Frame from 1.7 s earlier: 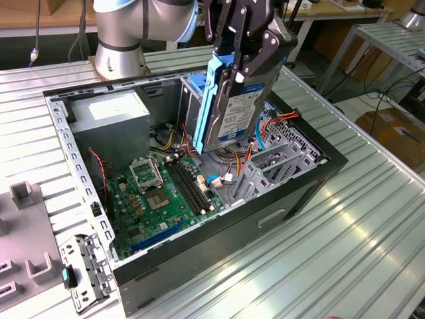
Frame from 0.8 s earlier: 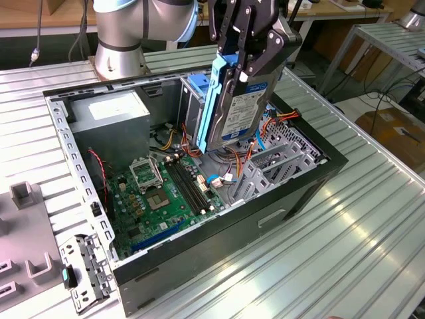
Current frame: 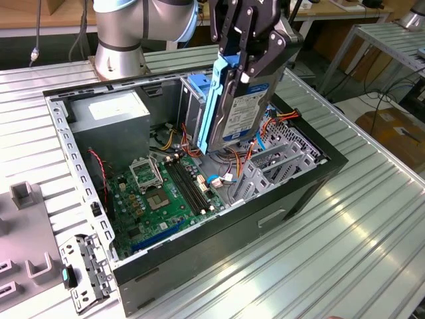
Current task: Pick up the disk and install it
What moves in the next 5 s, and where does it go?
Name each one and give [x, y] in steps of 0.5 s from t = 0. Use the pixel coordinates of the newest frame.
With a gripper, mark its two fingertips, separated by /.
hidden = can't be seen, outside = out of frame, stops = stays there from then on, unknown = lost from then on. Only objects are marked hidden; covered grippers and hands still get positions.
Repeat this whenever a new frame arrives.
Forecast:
hard disk in blue caddy: [240, 101] [251, 103] [263, 105] [274, 107] [283, 109] [290, 114] [293, 116] [295, 118] [294, 120] stops
gripper: [228, 81]/[239, 93] [234, 87]/[246, 100] [254, 90]/[267, 102] [268, 87]/[281, 99] [278, 88]/[291, 99] [283, 94]/[296, 105] [288, 98]/[300, 109] [289, 99]/[302, 111] [288, 102]/[300, 113] [287, 103]/[299, 115] [286, 105]/[298, 116]

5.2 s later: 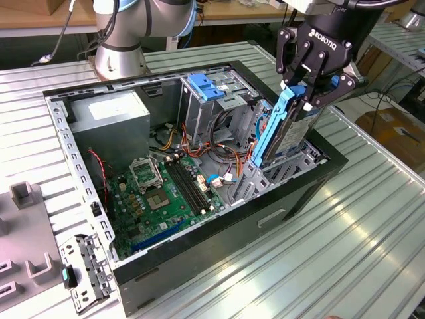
hard disk in blue caddy: [293, 123] [293, 123] [292, 124] [290, 127] [288, 130] [287, 134] [286, 135] [285, 136] [285, 137] [284, 137] [283, 140]
gripper: [286, 105]/[298, 116] [286, 105]/[298, 116] [286, 106]/[298, 117] [284, 109]/[296, 120] [282, 113]/[294, 124] [280, 117]/[292, 128] [279, 120]/[290, 131] [278, 121]/[289, 132] [278, 121]/[289, 132] [278, 121]/[289, 132] [276, 125]/[287, 135]

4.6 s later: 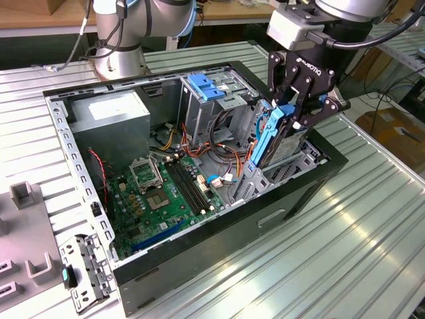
hard disk in blue caddy: [284, 138] [283, 141] [281, 144] [280, 144] [271, 165] [267, 173] stops
gripper: [278, 121]/[289, 132] [276, 125]/[287, 136] [274, 129]/[285, 140] [274, 129]/[284, 140] [273, 128]/[286, 142] [270, 136]/[281, 147] [272, 145]/[274, 147] stops

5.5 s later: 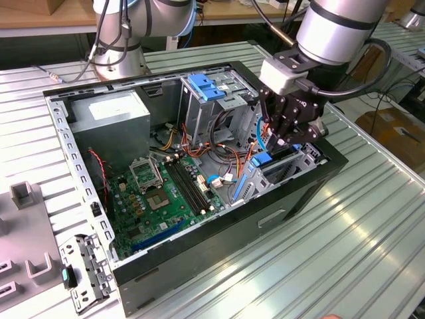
gripper: [274, 146]/[274, 147] [276, 145]/[276, 145] [279, 142]/[280, 142] [284, 139]/[284, 139] [286, 137]/[286, 137] [287, 135]/[288, 135] [291, 132]/[291, 132] [292, 131]/[293, 131] [295, 126]/[295, 126] [296, 125]/[296, 125] [297, 124]/[297, 124]

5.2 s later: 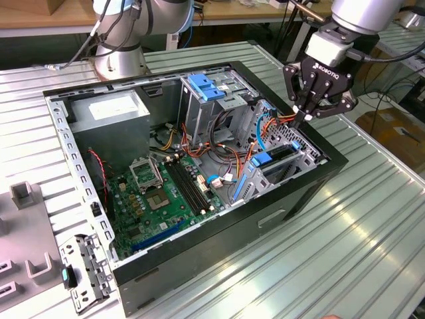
gripper: [298, 123]/[298, 123] [300, 120]/[300, 120] [301, 119]/[301, 119] [302, 118]/[302, 118] [302, 118]/[303, 118] [302, 118]/[303, 118] [302, 118]/[303, 118] [303, 118]/[303, 118] [303, 117]/[303, 118] [305, 116]/[305, 116] [307, 115]/[307, 115]

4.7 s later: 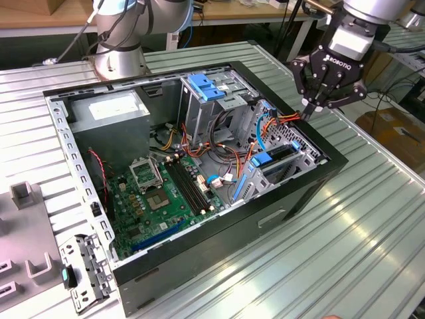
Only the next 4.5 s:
gripper: [306, 115]/[306, 116] [307, 114]/[308, 115] [308, 112]/[309, 112] [308, 112]/[309, 112] [309, 112]/[309, 112] [310, 109]/[311, 110] [308, 106]/[309, 106] stops

